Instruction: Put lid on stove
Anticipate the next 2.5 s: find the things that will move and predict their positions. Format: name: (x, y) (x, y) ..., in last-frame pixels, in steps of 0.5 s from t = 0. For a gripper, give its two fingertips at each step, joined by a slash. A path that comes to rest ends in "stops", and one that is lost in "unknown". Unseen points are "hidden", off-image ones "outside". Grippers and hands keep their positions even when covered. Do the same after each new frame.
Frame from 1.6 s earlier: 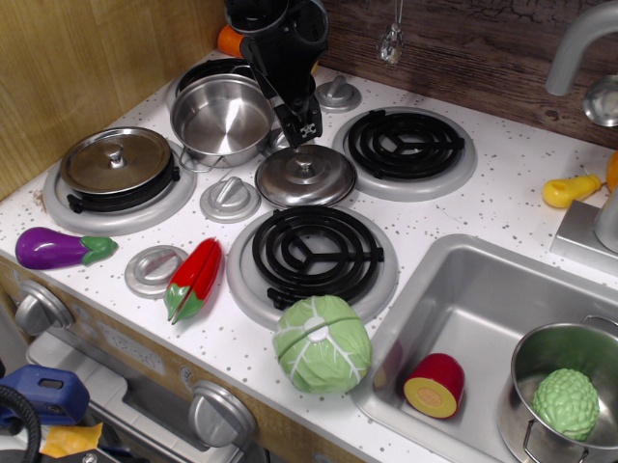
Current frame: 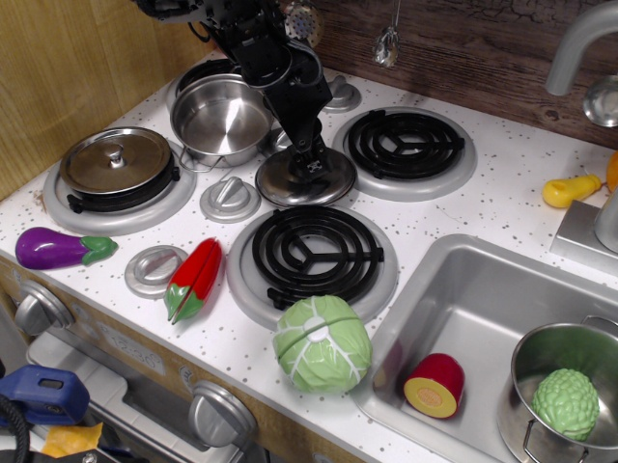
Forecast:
small steel lid with knob: (305, 176) (305, 173) (306, 160) (318, 136) (359, 123) (380, 127)
black robot gripper: (300, 164)/(311, 175) (301, 161)/(311, 171) (303, 149)/(313, 158) (315, 123)/(327, 133) (356, 110)/(369, 120) (380, 114)/(391, 124)

